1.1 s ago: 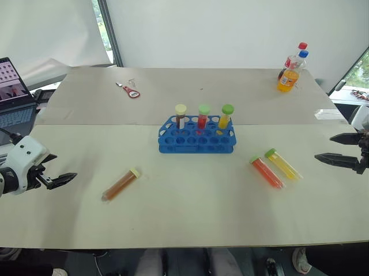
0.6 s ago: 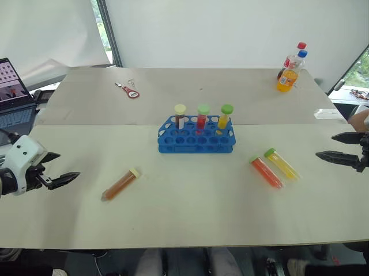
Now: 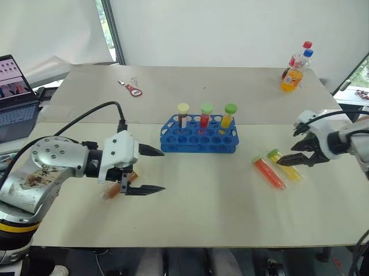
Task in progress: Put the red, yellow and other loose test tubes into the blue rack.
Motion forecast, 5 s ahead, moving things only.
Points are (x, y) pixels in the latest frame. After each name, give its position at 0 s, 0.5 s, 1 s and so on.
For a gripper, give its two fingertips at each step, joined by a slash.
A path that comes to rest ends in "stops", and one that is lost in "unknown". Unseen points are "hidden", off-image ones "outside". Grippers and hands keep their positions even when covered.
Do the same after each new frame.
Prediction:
yellow test tube with green cap: (286, 165) (289, 163) (280, 134) (237, 121) (230, 123) (230, 127) (232, 133) (232, 133) (232, 133) (232, 133) hidden
red test tube with green cap: (269, 173) (269, 173) (269, 173) (270, 173) (269, 173) (268, 173) (269, 173) (269, 173) (266, 172) (238, 150) (206, 123)
left gripper: (165, 154)/(166, 188) (178, 160)/(177, 194) (176, 153)/(180, 185) (176, 145)/(184, 175) (176, 143)/(186, 172) (178, 137)/(189, 167) (180, 143)/(189, 173) (182, 158)/(185, 191) (180, 163)/(184, 196) (166, 155)/(174, 185) (156, 146)/(168, 174)
right gripper: (291, 149)/(276, 163) (289, 153)/(278, 163) (276, 127)/(269, 135) (237, 113)/(229, 117) (235, 117)/(222, 119) (241, 123)/(227, 126) (263, 139)/(247, 147) (279, 159)/(264, 170) (268, 165)/(257, 175) (241, 145)/(230, 153) (212, 118)/(199, 123)

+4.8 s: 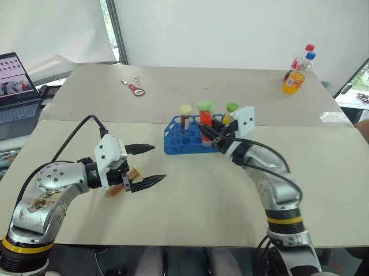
yellow test tube with green cap: hidden hidden hidden (226, 132) (228, 132) (233, 133) (234, 133) (239, 134) stops
red test tube with green cap: (206, 123) (207, 123) (205, 128) (204, 132) (205, 134) (210, 134) (211, 134) (215, 134) stops
brown test tube with cream cap: (123, 182) (122, 182) (120, 184) (118, 185) (120, 184) (124, 181) (126, 180) (145, 146) (176, 124) (191, 122) (196, 123)
left gripper: (156, 147)/(167, 175) (157, 145)/(169, 173) (147, 139)/(160, 165) (137, 133)/(151, 158) (123, 159)/(133, 182) (125, 167)/(135, 188) (131, 170)/(138, 182) (150, 136)/(158, 147) (179, 112)/(188, 119) (191, 110)/(201, 116) (196, 112)/(206, 117)
right gripper: (211, 118)/(198, 124) (213, 118)/(200, 121) (217, 126)/(201, 134) (220, 134)/(202, 146) (213, 162)/(208, 191) (208, 172)/(211, 207) (215, 163)/(214, 196) (231, 150)/(224, 180) (243, 146)/(228, 172) (251, 148)/(233, 171) (254, 150)/(235, 172)

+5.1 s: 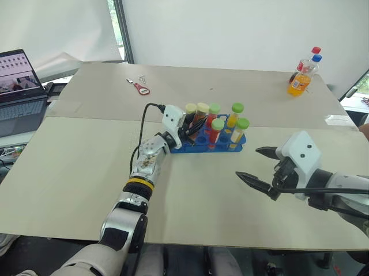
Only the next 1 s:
brown test tube with cream cap: (197, 123) (193, 129) (190, 135)
left gripper: (197, 113)/(208, 117) (190, 121)/(204, 126) (167, 129)/(179, 150)
right gripper: (255, 150)/(235, 172) (255, 151)/(234, 170) (266, 142)/(244, 161)

